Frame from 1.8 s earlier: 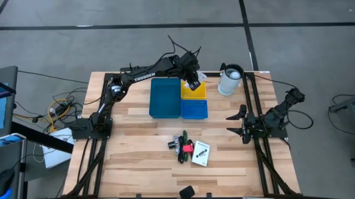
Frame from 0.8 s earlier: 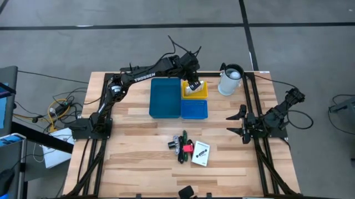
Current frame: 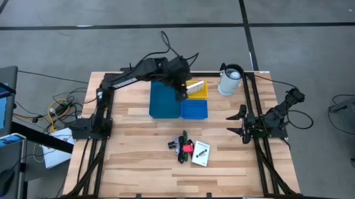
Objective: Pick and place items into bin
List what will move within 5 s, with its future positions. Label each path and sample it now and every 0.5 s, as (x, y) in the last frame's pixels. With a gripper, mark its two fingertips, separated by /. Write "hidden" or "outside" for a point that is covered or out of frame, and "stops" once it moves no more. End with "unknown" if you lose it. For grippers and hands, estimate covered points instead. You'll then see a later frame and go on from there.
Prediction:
robot's left gripper: (184, 84)/(186, 90) (155, 86)/(155, 94) (144, 103)/(143, 111) (160, 130)/(159, 140) (163, 129)/(160, 137) (158, 120)/(157, 128) (161, 117)/(160, 125) stops
robot's right gripper: (226, 128)/(226, 119) (226, 128)/(226, 119) (226, 128)/(226, 119) (226, 128)/(226, 119) (226, 127)/(226, 118) (232, 118)/(230, 110) (233, 120)/(232, 111) (220, 134)/(220, 124) (217, 146)/(220, 137) (211, 151)/(214, 142) (208, 158)/(212, 149)

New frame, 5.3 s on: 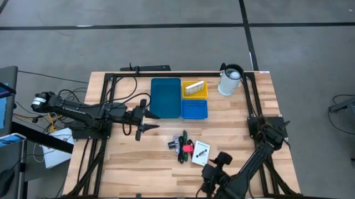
robot's left gripper: (161, 119)/(160, 126) (159, 122)/(158, 128) (166, 135)/(163, 141) (164, 136)/(161, 142) stops
robot's right gripper: (204, 168)/(209, 159) (200, 175)/(205, 167) (196, 179)/(202, 171) (197, 178)/(203, 171) (200, 180)/(204, 172) (197, 178)/(199, 172) (195, 179)/(197, 175) (200, 173)/(200, 172) (203, 178)/(203, 178) (203, 176)/(203, 175) (199, 179)/(203, 172)

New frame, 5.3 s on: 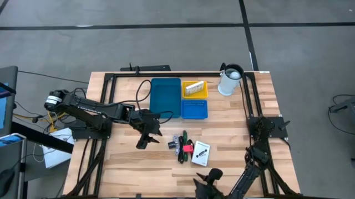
robot's left gripper: (162, 136)/(159, 142) (162, 136)/(159, 142) (163, 136)/(161, 142) (166, 144)/(163, 150) (168, 143)/(165, 149) stops
robot's right gripper: (194, 178)/(197, 173) (203, 170)/(203, 169) (215, 132)/(215, 131) (233, 104)/(233, 104) (222, 116)/(222, 116) (216, 129)/(216, 129) (209, 142)/(210, 136) (203, 159)/(205, 147) (204, 169)/(206, 156) (210, 172)/(213, 160) (205, 172)/(206, 159)

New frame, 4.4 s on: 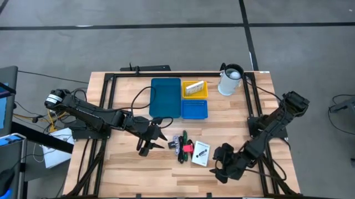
robot's right gripper: (210, 171)/(213, 159) (206, 175)/(207, 163) (219, 158)/(220, 143) (218, 162)/(221, 148) (215, 162)/(217, 150) (219, 160)/(221, 148) (218, 161)/(222, 150) (212, 170)/(215, 160) (213, 174)/(215, 162) (212, 173)/(214, 162) (213, 171)/(215, 160)

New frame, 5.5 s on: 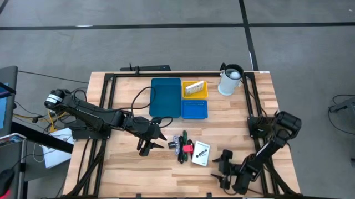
robot's right gripper: (211, 173)/(213, 161) (210, 174)/(212, 161) (209, 172)/(211, 159) (207, 169)/(208, 159) (207, 169)/(208, 162) (210, 173)/(211, 168) (210, 174)/(211, 170) (208, 179)/(210, 169) (208, 179)/(209, 170) (207, 171)/(208, 162) (204, 167)/(205, 157)

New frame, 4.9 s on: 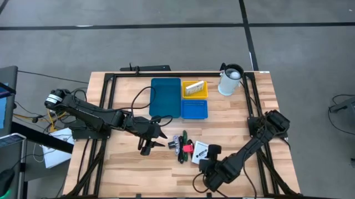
robot's left gripper: (167, 139)/(165, 146) (167, 139)/(165, 146) (166, 139)/(164, 146) (162, 135)/(159, 142) (167, 115)/(168, 123) (172, 112)/(173, 120) (175, 117)/(177, 125) (178, 113)/(179, 118) (188, 121)/(192, 126) (192, 128)/(195, 133) (194, 128)/(197, 133)
robot's right gripper: (204, 167)/(205, 158) (208, 153)/(207, 144) (205, 141)/(203, 133) (214, 121)/(213, 114) (228, 92)/(231, 87) (229, 98)/(231, 93) (220, 117)/(221, 112) (218, 128)/(220, 123) (219, 130)/(220, 125) stops

